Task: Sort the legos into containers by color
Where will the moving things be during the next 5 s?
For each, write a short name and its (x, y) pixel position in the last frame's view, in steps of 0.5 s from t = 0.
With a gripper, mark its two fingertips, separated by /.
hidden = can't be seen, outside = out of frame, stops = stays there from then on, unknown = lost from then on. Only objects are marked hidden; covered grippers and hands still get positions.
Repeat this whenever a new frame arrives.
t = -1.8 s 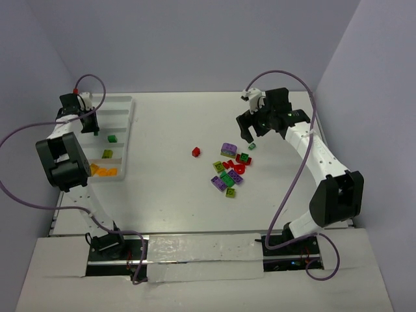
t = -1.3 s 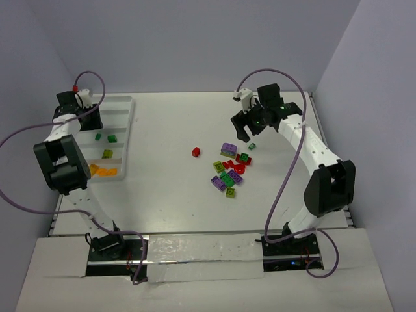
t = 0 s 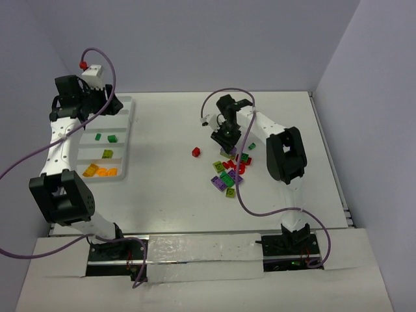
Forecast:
rounded purple brick with blue flower: (229, 149) (211, 125) (192, 115) (188, 119) (186, 117) (195, 109) (208, 106) (215, 111) (218, 116) stops
long lime brick: (228, 153) (206, 129) (184, 119) (181, 124) (178, 121) (157, 119) (104, 132) (77, 146) (76, 152) (79, 152) (85, 151)
robot's left gripper: (111, 104)/(123, 105) (140, 118)/(148, 119) (170, 120)/(173, 124) (178, 117)/(178, 121) (178, 118)/(177, 120) (165, 117)/(166, 117) (88, 128)/(94, 126) (68, 146)/(76, 143) (74, 154)/(80, 150) (76, 151)/(82, 147) (80, 153)/(87, 146)
robot's right gripper: (228, 153)/(231, 148) (209, 126)/(213, 121) (192, 118)/(194, 113) (188, 122)/(189, 118) (185, 118)/(186, 116) (189, 112)/(190, 110) (210, 107)/(213, 104) (215, 117)/(219, 113) (218, 119)/(222, 115) stops

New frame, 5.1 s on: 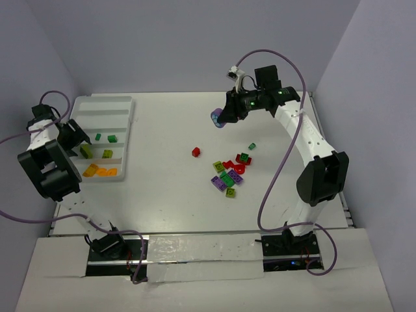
rounded purple brick with blue flower: (218, 118) (210, 107) (200, 106) (192, 113) (183, 114) (169, 113) (148, 111) (123, 113) (99, 116) (81, 119) (78, 121)
robot's left gripper: (77, 154)/(90, 143) (96, 106)/(114, 102) (172, 106)/(186, 114) (182, 103)/(185, 110) (185, 110)/(187, 115) (186, 114)/(187, 117) (128, 100)/(131, 100) (91, 100)/(97, 98) (83, 111)/(89, 109) (76, 116)/(82, 114) (76, 107)/(90, 104)
robot's right gripper: (218, 120)/(222, 117) (212, 115)/(215, 112) (197, 102)/(200, 102) (194, 114)/(195, 112) (188, 121)/(188, 117) (187, 123)/(188, 119) (195, 118)/(200, 112) (205, 118)/(215, 109) (211, 121)/(222, 111) (215, 124)/(227, 114) (218, 128)/(230, 118)

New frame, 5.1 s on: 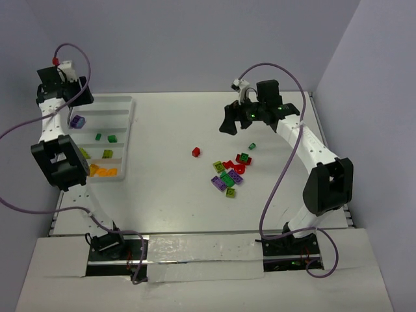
rectangular purple brick: (235, 176) (235, 176) (235, 176) hidden hidden (233, 174) (212, 139) (183, 126) (153, 116) (124, 105) (96, 113)
robot's left gripper: (79, 100)/(93, 98) (142, 113)/(154, 119) (150, 129)/(161, 134) (150, 129)/(161, 135) (149, 128)/(160, 134) (154, 130)/(164, 135) (173, 125)/(180, 125) (189, 129)/(194, 130) (191, 131)/(193, 131) (124, 104)/(126, 103) (78, 113)/(81, 112)
robot's right gripper: (220, 129)/(233, 119) (237, 149)/(243, 143) (239, 175)/(244, 169) (236, 184)/(244, 176) (236, 185)/(244, 178) (236, 182)/(241, 176) (213, 144)/(217, 137) (199, 143)/(203, 135) (195, 140)/(199, 132) (196, 146)/(206, 126) (203, 144)/(215, 126)

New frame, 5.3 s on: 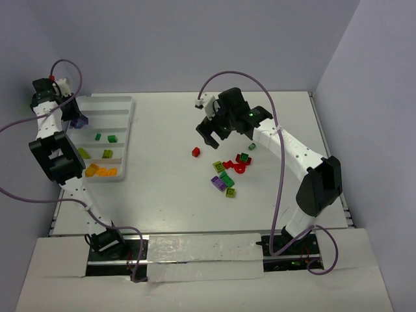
rectangular purple brick: (82, 119) (90, 122) stops
rectangular purple brick: (219, 183) (219, 183) (219, 183) (219, 183) (219, 183) (219, 184) (221, 186) (220, 186) (169, 143) (112, 114) (99, 119)
robot's left gripper: (79, 118)/(82, 117) (77, 114)/(88, 112) (139, 105)/(147, 111) (209, 173)/(206, 183) (217, 176)/(213, 185) (219, 178)/(214, 187) (219, 184)/(216, 190) (219, 186)/(217, 191) (172, 136)/(174, 141) (96, 123)/(102, 122) (92, 121)/(99, 120)
robot's right gripper: (206, 142)/(218, 125) (207, 143)/(219, 125) (227, 135)/(242, 124) (251, 134)/(269, 128) (255, 135)/(273, 129) (255, 135)/(274, 129) (255, 135)/(274, 129) (255, 135)/(273, 129) (252, 134)/(270, 128) (244, 130)/(261, 123) (245, 130)/(262, 123)

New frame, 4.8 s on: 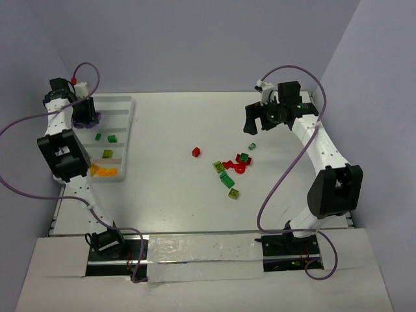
rectangular purple brick: (96, 118) (103, 120) (109, 122) (109, 122) (109, 122) (109, 122) (109, 122) (109, 122) hidden hidden hidden
rectangular red brick: (244, 160) (244, 160) (244, 160) (244, 160) (244, 160) (244, 160) (244, 159) (225, 133) (207, 121) (199, 126) (194, 126)
square green brick: (244, 157) (244, 157) (244, 157) (244, 157) (244, 157) (244, 157) (244, 157) (227, 131) (211, 118) (202, 123) (202, 122)
robot's left gripper: (92, 123)/(98, 122) (97, 119)/(105, 119) (99, 114)/(110, 115) (130, 106)/(140, 110) (135, 111)/(144, 114) (135, 112)/(144, 115) (136, 112)/(146, 115) (153, 120)/(160, 120) (179, 114)/(181, 119) (195, 116)/(194, 124) (197, 123)/(196, 126)
robot's right gripper: (244, 130)/(261, 123) (245, 131)/(263, 123) (243, 138)/(260, 128) (239, 158)/(251, 146) (243, 163)/(249, 152) (244, 161)/(248, 154) (244, 160)/(247, 155) (227, 136)/(230, 130) (211, 122)/(213, 118) (203, 128)/(203, 123) (202, 128)/(202, 124)

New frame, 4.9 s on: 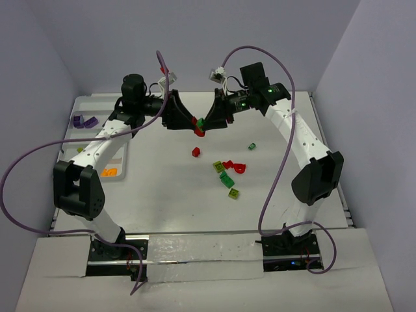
rectangular red brick: (198, 127) (175, 124) (145, 113) (122, 98) (118, 99) (118, 102) stops
square green brick: (201, 123) (208, 118) (214, 116) (217, 117) (218, 116) (217, 116) (213, 118) (200, 124) (192, 128) (189, 128) hidden
robot's left gripper: (197, 122)/(196, 126) (190, 132)/(190, 135) (133, 98)/(139, 99) (114, 97)/(120, 96) (113, 97)/(119, 95) (111, 100)/(124, 97) (129, 88)/(139, 89) (172, 117)/(177, 133) (187, 123)/(191, 145) (192, 120)/(196, 133) (188, 123)/(192, 131)
robot's right gripper: (202, 128)/(202, 124) (207, 124)/(208, 119) (214, 119)/(217, 114) (217, 120)/(220, 116) (218, 120)/(222, 115) (219, 120)/(222, 115) (214, 121)/(217, 116) (198, 128)/(200, 124) (191, 134)/(193, 131) (188, 129)/(190, 127) (189, 127)/(195, 125)

